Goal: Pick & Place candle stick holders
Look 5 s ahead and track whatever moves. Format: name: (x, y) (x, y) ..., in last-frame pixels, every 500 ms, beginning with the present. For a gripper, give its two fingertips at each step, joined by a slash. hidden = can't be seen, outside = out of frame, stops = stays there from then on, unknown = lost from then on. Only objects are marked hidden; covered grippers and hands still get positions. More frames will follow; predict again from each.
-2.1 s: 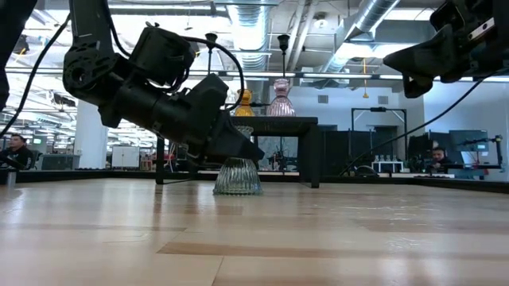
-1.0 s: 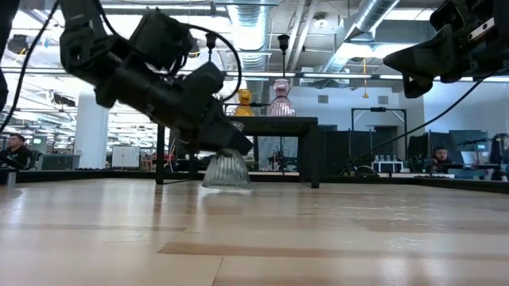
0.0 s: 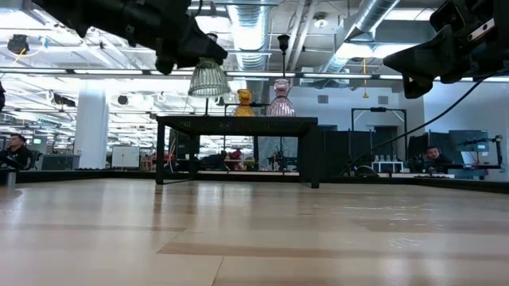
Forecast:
pale green glass candlestick holder: (209, 71) (197, 79) (197, 97) (202, 99) stops
robot's left gripper: (221, 62)/(225, 57) (208, 70)/(214, 67) (207, 89)/(213, 87) (212, 98)/(218, 96) (212, 94)/(220, 92) (212, 94)/(220, 91) (212, 85)/(224, 81) (214, 72)/(225, 66) (217, 25)/(221, 18) (209, 55)/(209, 55) (175, 26)/(175, 26)

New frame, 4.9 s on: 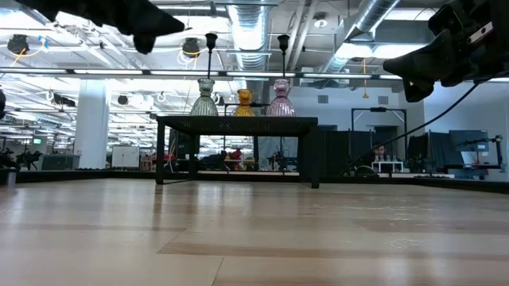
robot's left gripper: (183, 31)/(183, 31) (144, 21)/(144, 20) (133, 45)/(133, 45) (133, 67)/(133, 67) (133, 72)/(133, 72) (132, 90)/(131, 90) stops
robot's right gripper: (383, 66)/(383, 66) (383, 66)/(383, 66) (383, 66)/(383, 66) (383, 66)/(383, 66) (383, 66)/(383, 66) (390, 32)/(390, 32) (411, 20)/(411, 20) (425, 28)/(425, 28) (440, 30)/(440, 30) (448, 46)/(448, 46) (448, 46)/(448, 46)

